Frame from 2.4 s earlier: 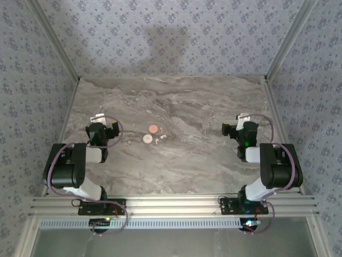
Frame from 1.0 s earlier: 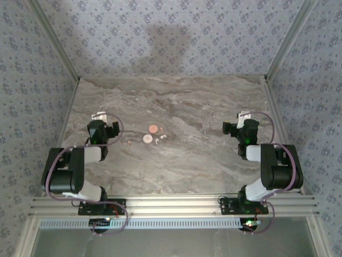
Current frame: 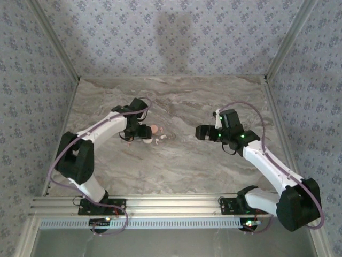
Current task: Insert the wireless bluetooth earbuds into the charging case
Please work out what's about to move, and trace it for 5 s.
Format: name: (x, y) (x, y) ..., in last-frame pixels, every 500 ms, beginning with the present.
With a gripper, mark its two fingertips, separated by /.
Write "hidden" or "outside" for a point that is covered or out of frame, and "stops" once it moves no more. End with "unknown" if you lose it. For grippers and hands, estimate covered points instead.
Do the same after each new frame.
white round charging case: (148, 139) (148, 139) (148, 139) (147, 138) (147, 137) (156, 139) (168, 142) (180, 145) (180, 145) (180, 145) (193, 129)
robot's left gripper: (135, 137)/(147, 137) (141, 136)/(152, 136) (142, 137)/(153, 136) (143, 139)/(153, 139) (143, 137)/(151, 138) (166, 132)/(171, 138) (173, 143)/(174, 152) (175, 144)/(174, 153) (175, 145)/(175, 154) (174, 139)/(175, 154) (164, 122)/(171, 136)
robot's right gripper: (197, 131)/(214, 132) (192, 135)/(209, 135) (191, 135)/(208, 136) (191, 135)/(208, 136) (191, 135)/(208, 136) (196, 129)/(210, 128) (194, 130)/(200, 130) (178, 146)/(181, 146) (174, 149)/(176, 149) (175, 148)/(176, 148) (195, 131)/(196, 130)

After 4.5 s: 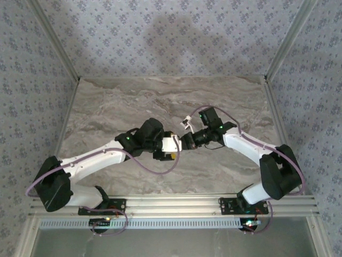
white round charging case: (180, 145) (193, 129) (193, 129) (183, 139) (178, 141) (177, 141) (176, 140) (173, 141) stops
robot's left gripper: (174, 139)/(175, 154) (164, 122)/(171, 136) (170, 127)/(173, 139) (174, 135)/(174, 146) (175, 138)/(175, 147) (176, 141)/(175, 147) (172, 139)/(172, 143) (169, 141)/(170, 144) (170, 141)/(170, 144) (169, 141)/(170, 144) (169, 137)/(170, 146)
robot's right gripper: (175, 148)/(176, 148) (195, 131)/(196, 131) (196, 133)/(196, 130) (186, 143)/(186, 140) (182, 144)/(181, 141) (181, 145)/(180, 142) (183, 144)/(183, 134) (176, 146)/(176, 135) (171, 143)/(171, 139) stops

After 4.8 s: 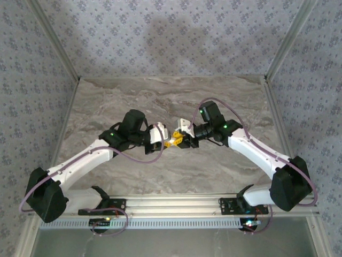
white round charging case: (172, 141) (172, 141) (173, 140) (172, 140) (172, 140) (172, 140) (170, 137) (156, 127) (135, 123) (127, 122) (126, 122)
robot's left gripper: (169, 141)/(170, 144) (169, 137)/(170, 146) (171, 138)/(172, 145) (171, 139)/(171, 146) (171, 141)/(171, 145) (170, 140)/(170, 143) (170, 142)/(170, 145) (154, 127)/(156, 130) (133, 126)/(135, 127) (127, 125)/(130, 126) (127, 125)/(129, 125)
robot's right gripper: (173, 144)/(172, 139) (175, 142)/(175, 138) (175, 143)/(174, 140) (173, 143)/(172, 140) (173, 145)/(172, 138) (174, 141)/(174, 133) (176, 134)/(177, 125) (176, 122)/(181, 117) (166, 129)/(172, 128) (157, 139)/(164, 138) (155, 140)/(161, 139)

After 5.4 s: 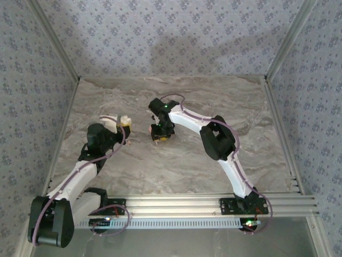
white round charging case: (126, 121) (125, 120) (125, 120) (129, 122) (144, 127) (167, 128) (175, 126) stops
white earbud: (157, 141) (157, 141) (157, 142) (160, 141) (168, 138) hidden hidden hidden hidden hidden hidden
robot's left gripper: (126, 124)/(129, 125) (126, 123)/(129, 124) (126, 123)/(128, 124) (127, 125)/(130, 126) (143, 130)/(146, 132) (168, 131)/(170, 133) (176, 128)/(178, 131) stops
robot's right gripper: (154, 140)/(160, 139) (153, 139)/(158, 139) (154, 140)/(158, 139) (158, 140)/(160, 140) (170, 135)/(172, 135) (184, 121)/(186, 120) (180, 122)/(182, 121) (176, 124)/(177, 123) stops

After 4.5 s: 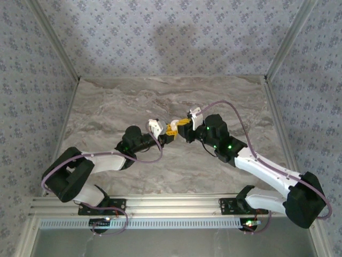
white round charging case: (175, 125) (174, 125) (174, 125) (174, 125) (174, 125) (174, 125) (174, 125) (174, 125) (174, 124) (173, 124) (165, 124)
robot's left gripper: (176, 128)/(177, 130) (176, 128)/(177, 130) (175, 128)/(177, 130) (175, 127)/(176, 130) (175, 127)/(176, 130) (175, 127)/(176, 130) (175, 127)/(176, 130) (175, 128)/(176, 130) (174, 127)/(175, 130) (174, 127)/(175, 130) (169, 127)/(170, 129)

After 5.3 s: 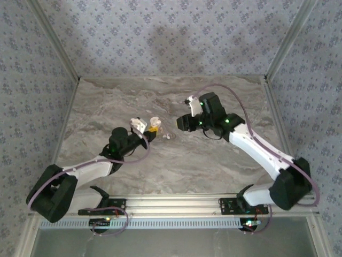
white round charging case: (156, 123) (146, 124) (136, 124) stops
robot's left gripper: (155, 125)/(157, 127) (138, 127)/(140, 127) (133, 128)/(136, 129) (133, 127)/(135, 128) (132, 127)/(135, 128) (133, 128)/(136, 128) stops
robot's right gripper: (176, 123)/(180, 121) (169, 131)/(176, 129) (165, 136)/(172, 134) (165, 138)/(172, 135) (167, 138)/(171, 137) (179, 146)/(183, 145) (179, 141)/(186, 140) (168, 133)/(174, 131) (164, 135)/(170, 133) (161, 136)/(166, 135) (161, 141)/(165, 140)

